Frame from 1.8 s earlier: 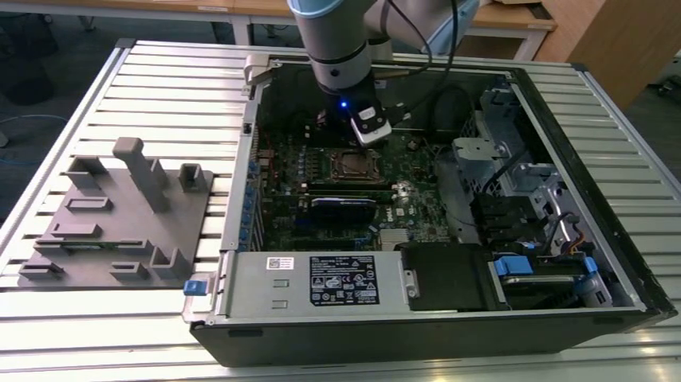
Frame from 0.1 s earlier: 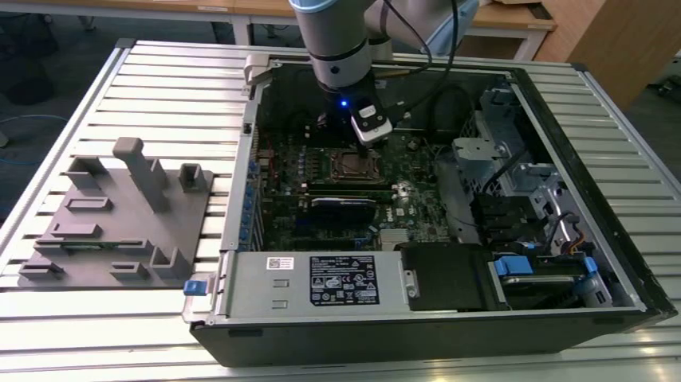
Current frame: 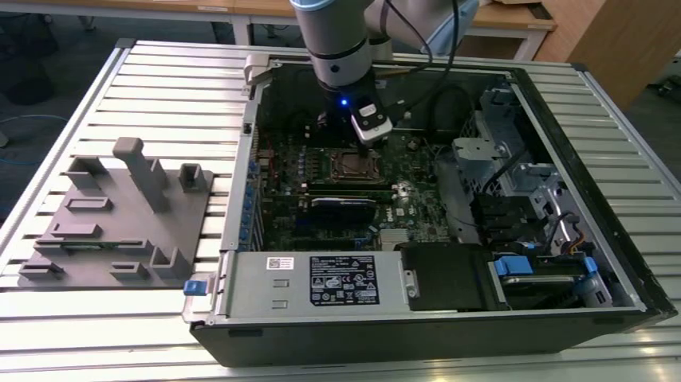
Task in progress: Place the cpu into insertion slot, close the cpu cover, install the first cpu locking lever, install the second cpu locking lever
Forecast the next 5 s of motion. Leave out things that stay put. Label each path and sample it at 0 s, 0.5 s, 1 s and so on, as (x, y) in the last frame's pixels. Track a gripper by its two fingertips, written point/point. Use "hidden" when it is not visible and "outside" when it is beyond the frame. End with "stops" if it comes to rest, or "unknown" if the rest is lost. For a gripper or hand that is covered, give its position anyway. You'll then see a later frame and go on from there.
gripper: (364, 160)/(364, 160) (364, 159)/(364, 159) (364, 159)/(364, 159) (362, 159)/(362, 159) (355, 161)/(355, 161) (353, 161)/(353, 161) (351, 162)/(350, 162) (347, 162)/(347, 162) stops

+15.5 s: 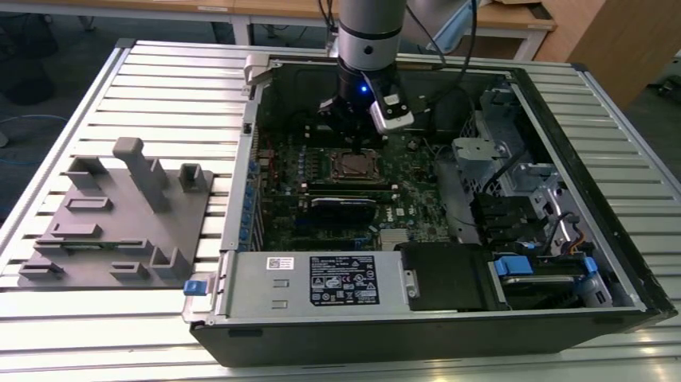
gripper: (357, 158)/(357, 158) (357, 161)/(357, 161) (357, 165)/(357, 165) (358, 167)/(358, 167) (358, 166)/(358, 166) (359, 170)/(359, 170) (360, 173)/(360, 173) (359, 176)/(359, 176) (354, 178)/(354, 178) stops

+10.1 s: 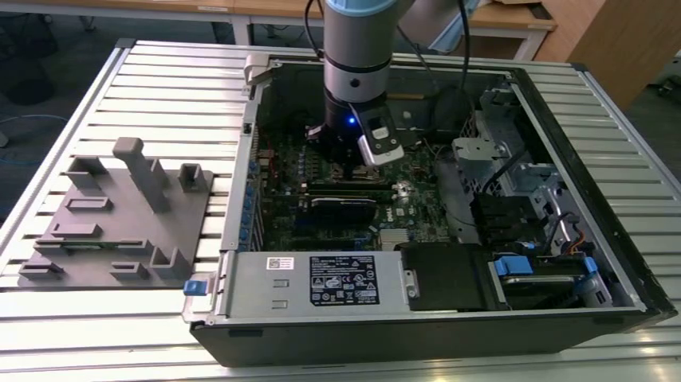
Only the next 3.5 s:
gripper: (348, 183)/(348, 183) (344, 183)/(344, 183) (341, 184)/(341, 184) (339, 185)/(339, 185) (337, 185)/(337, 185) stops

